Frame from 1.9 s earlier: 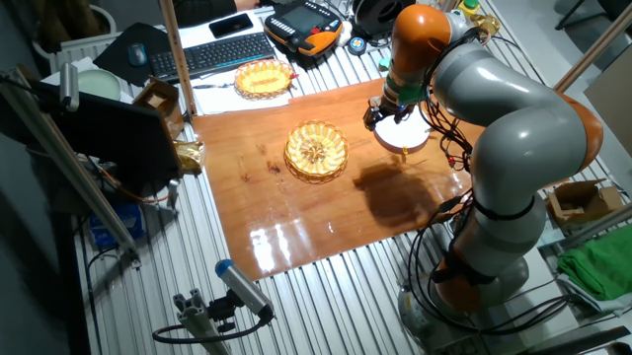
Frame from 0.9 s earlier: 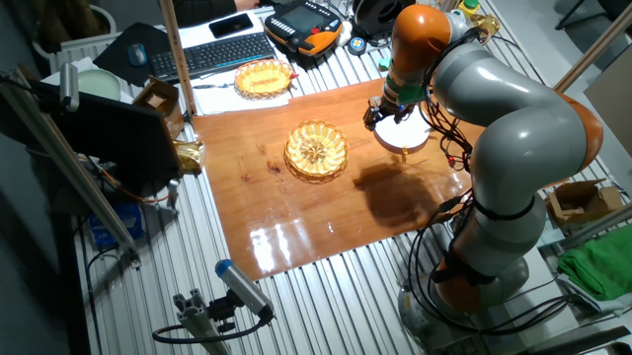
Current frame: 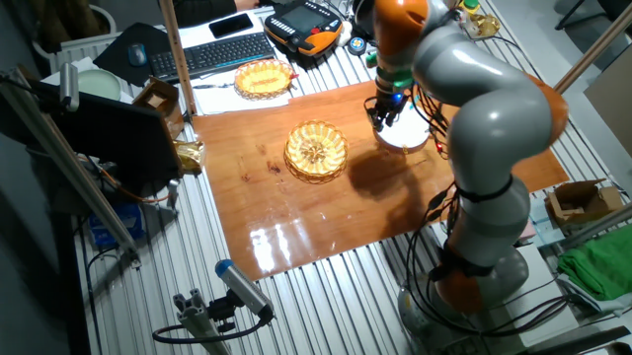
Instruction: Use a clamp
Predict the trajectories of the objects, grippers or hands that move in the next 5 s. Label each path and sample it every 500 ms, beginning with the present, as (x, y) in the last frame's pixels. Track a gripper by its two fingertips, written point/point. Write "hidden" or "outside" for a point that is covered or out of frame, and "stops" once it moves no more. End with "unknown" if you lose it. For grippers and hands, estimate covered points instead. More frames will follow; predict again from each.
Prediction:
gripper: (377, 130)/(386, 125) (382, 128)/(382, 128) (382, 128)/(382, 128) (381, 128)/(381, 128) (382, 127)/(382, 127) (381, 127)/(381, 127) (386, 133)/(386, 133) (394, 137)/(394, 137) stops

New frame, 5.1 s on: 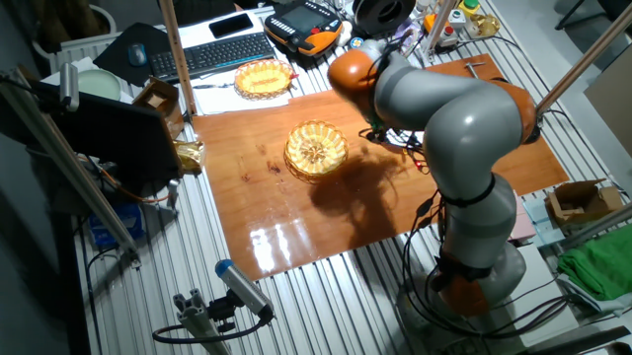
gripper: (387, 140)/(394, 134) (386, 144)/(396, 135) (393, 149)/(403, 140) (396, 153)/(406, 145) (398, 154)/(408, 146) (398, 154)/(408, 146) (399, 154)/(407, 146) (400, 154)/(408, 147) stops

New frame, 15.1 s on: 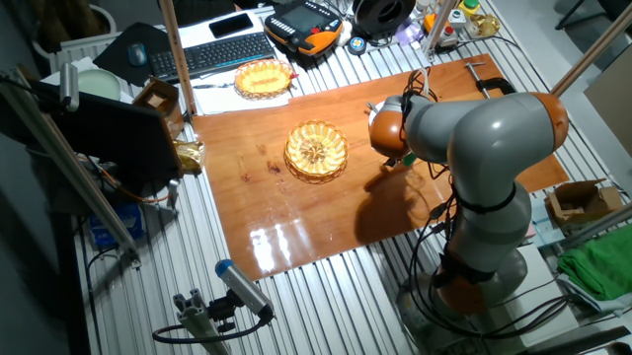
gripper: (398, 156)/(405, 147) (399, 155)/(406, 146) (399, 155)/(406, 146) (400, 153)/(404, 148) (401, 151)/(403, 149) (402, 150)/(403, 148) (402, 150)/(404, 148) (402, 152)/(403, 151) (398, 152)/(399, 150) (393, 149)/(395, 148) (388, 148)/(389, 146)

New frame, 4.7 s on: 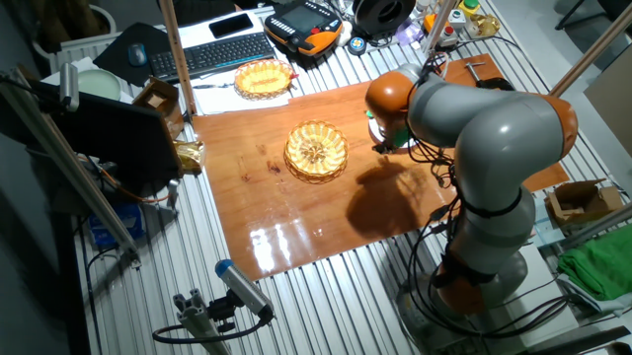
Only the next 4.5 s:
small yellow clamp: hidden hidden hidden hidden (386, 142) (386, 142) (386, 142) (383, 143) (378, 143) (373, 145)
gripper: (391, 148)/(393, 147) (386, 147)/(388, 146) (385, 142)/(387, 141) (386, 140)/(388, 139) (386, 140)/(388, 139) (386, 140)/(388, 139) (385, 140)/(388, 140) (385, 140)/(387, 140) (378, 140)/(380, 140) (370, 141)/(372, 141)

